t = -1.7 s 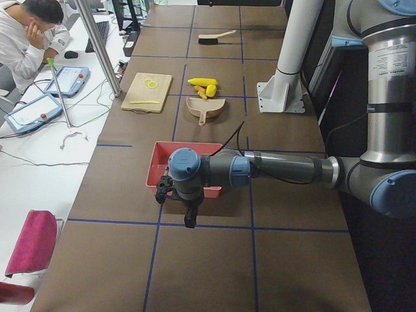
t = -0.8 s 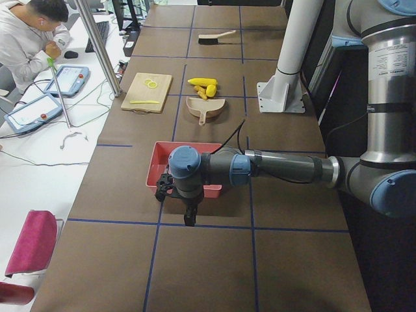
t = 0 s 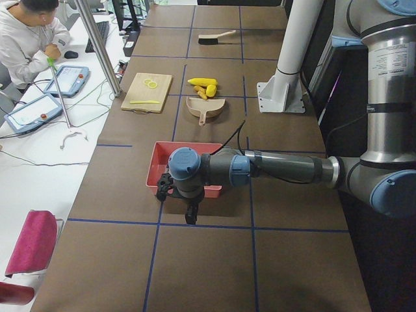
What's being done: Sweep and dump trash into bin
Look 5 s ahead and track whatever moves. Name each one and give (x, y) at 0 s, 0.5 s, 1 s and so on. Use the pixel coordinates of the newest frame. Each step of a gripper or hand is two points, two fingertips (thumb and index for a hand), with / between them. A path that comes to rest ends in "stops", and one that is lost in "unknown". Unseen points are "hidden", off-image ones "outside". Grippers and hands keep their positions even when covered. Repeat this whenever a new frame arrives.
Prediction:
human hand on the right: (45, 56)/(47, 60) (42, 56)/(43, 62) (39, 57)/(40, 63) (37, 57)/(38, 63) (36, 58)/(38, 63) (35, 58)/(37, 63) (36, 59)/(38, 65) (39, 59)/(41, 64) (45, 55)/(48, 59) outside outside
robot's left gripper: (194, 220)/(198, 197) (195, 214)/(199, 191) (195, 214)/(199, 190) (195, 214)/(199, 190) (196, 214)/(199, 190) (196, 214)/(199, 190) (183, 206)/(190, 184) (167, 190)/(179, 170) (157, 142)/(174, 130) (162, 107)/(179, 100) (182, 101)/(198, 98)
robot's right gripper: (209, 6)/(208, 1) (211, 14)/(211, 9) (218, 26)/(217, 21) (222, 36)/(221, 31) (225, 42)/(224, 36) (225, 42)/(224, 40) stops

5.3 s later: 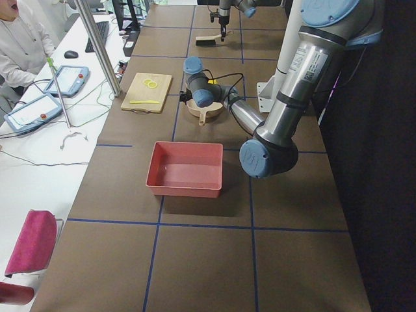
human hand on the right: outside outside outside outside outside (42, 62)/(49, 61) (39, 61)/(47, 58) (37, 60)/(45, 55) (35, 59)/(44, 53) (38, 60)/(47, 54) (41, 61)/(50, 55)
robot's left gripper: (187, 103)/(203, 102) (193, 111)/(209, 110) (198, 115)/(213, 114) (201, 118)/(216, 117) (202, 117)/(216, 116) (206, 117)/(213, 117) (202, 117)/(209, 117) (200, 117)/(206, 117) (196, 115)/(202, 115) stops

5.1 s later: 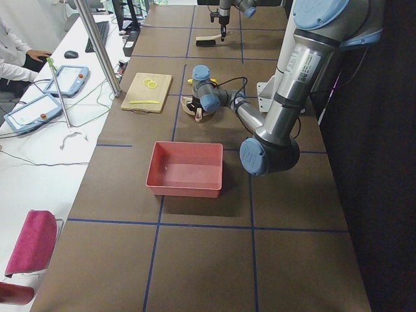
wooden hand brush with black bristles: (211, 40) (210, 43) (209, 45) (212, 54) (216, 65) (218, 73) (218, 77) (217, 82) (217, 86) stops
yellow toy corn cob: (203, 82) (203, 82) (203, 82) (203, 82) (203, 82) (202, 83) (202, 86) (201, 88) (199, 91) (198, 94) (197, 95)
robot's right gripper: (222, 43)/(222, 41) (222, 43)/(222, 41) (220, 47)/(220, 45) (222, 55)/(222, 54) (228, 68)/(228, 67) (229, 77)/(229, 75) (229, 82)/(229, 81) (228, 86)/(228, 84) (227, 89)/(227, 87) (228, 93)/(228, 91) (229, 94)/(229, 92)

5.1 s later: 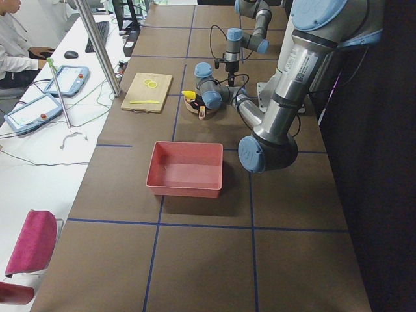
wooden hand brush with black bristles: (219, 88) (219, 85) (219, 82) (216, 83) (213, 84) (210, 86) (212, 89) stops
human hand on the left: (46, 60)/(49, 62) outside outside outside outside outside outside (36, 68)/(40, 72) (34, 70)/(37, 74) (31, 72)/(35, 77) (27, 74)/(31, 80)
human hand on the right: (44, 57)/(54, 51) outside outside outside outside outside outside (34, 66)/(38, 72) (32, 67)/(36, 73) (29, 68)/(34, 75) (25, 71)/(30, 77)
robot's right gripper: (229, 94)/(229, 92) (228, 91)/(228, 90) (230, 85)/(230, 83) (229, 84)/(229, 81) (224, 85)/(224, 82) (220, 89)/(220, 87) (220, 94)/(220, 92) (223, 96)/(223, 94) (225, 97)/(225, 95) (224, 96)/(223, 93) (224, 93)/(224, 90)

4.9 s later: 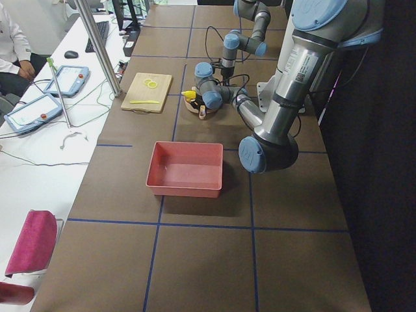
wooden hand brush with black bristles: (213, 90) (214, 88) (215, 85) (215, 83) (214, 82) (213, 81) (211, 79) (210, 78) stops
beige dustpan: (202, 105) (202, 105) (203, 104) (203, 103) (201, 101) (200, 98) (198, 95) (196, 95) (190, 99) (184, 104) (177, 108)
yellow toy corn cob: (196, 95) (196, 94) (196, 92) (196, 90) (194, 88) (192, 85) (190, 83) (188, 83) (182, 86) (174, 90) (167, 94)
toy ginger root: (194, 102) (194, 101) (193, 100) (193, 99) (192, 97) (190, 94) (188, 91) (186, 91) (180, 95) (173, 100) (166, 105)
human hand on the left: (29, 73)/(32, 79) (22, 76)/(26, 82) (15, 80)/(19, 85) (9, 82)/(14, 88) (8, 85)/(12, 89) outside outside outside outside outside (30, 72)/(34, 75)
human hand on the right: (27, 70)/(32, 76) (21, 73)/(26, 80) (15, 77)/(20, 84) (10, 80)/(15, 88) (7, 82)/(12, 89) (5, 84)/(9, 91) (2, 87)/(6, 93) outside outside outside (29, 69)/(34, 73)
robot's left gripper: (200, 112)/(206, 112) (200, 111)/(206, 111) (200, 112)/(206, 112) (200, 111)/(206, 111) (200, 109)/(205, 110) (198, 104)/(204, 104) (197, 102)/(203, 102) (195, 102)/(201, 102) (189, 103)/(195, 103) (184, 110)/(191, 109) (177, 118)/(184, 118)
robot's right gripper: (224, 94)/(223, 92) (224, 91)/(224, 89) (225, 90)/(224, 87) (225, 86)/(225, 84) (224, 85)/(223, 82) (222, 84)/(222, 81) stops

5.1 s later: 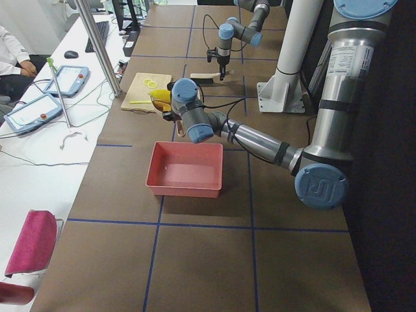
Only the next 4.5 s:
beige dustpan: (175, 110) (166, 128) (158, 147) (151, 163) (150, 172) (149, 181) (148, 175) (148, 171) (148, 161) (149, 149)
yellow toy corn cob: (165, 96) (159, 115) (152, 134) (148, 151) (152, 156) (157, 162) (174, 160) (181, 158) (184, 158) (185, 157)
yellow lemon-shaped toy: hidden hidden hidden hidden hidden (168, 180) (174, 175) (189, 175) (198, 177) (204, 179)
toy ginger root: (164, 107) (156, 126) (147, 145) (140, 159) hidden hidden hidden (167, 165) stops
human hand on the left: (30, 72)/(34, 75) outside outside outside outside outside outside outside outside (14, 23)/(12, 16)
human hand on the right: (29, 69)/(34, 73) (31, 67)/(36, 72) (34, 66)/(37, 70) (36, 64)/(38, 69) outside outside outside outside outside (35, 62)/(36, 68)
robot's left gripper: (174, 122)/(181, 122) (164, 141)/(172, 140) (154, 168)/(162, 168) (149, 180)/(158, 180) (143, 192)/(151, 194) (140, 193)/(148, 196) (135, 185)/(143, 189) (134, 177)/(142, 182) (138, 175)/(146, 179) (145, 163)/(154, 164)

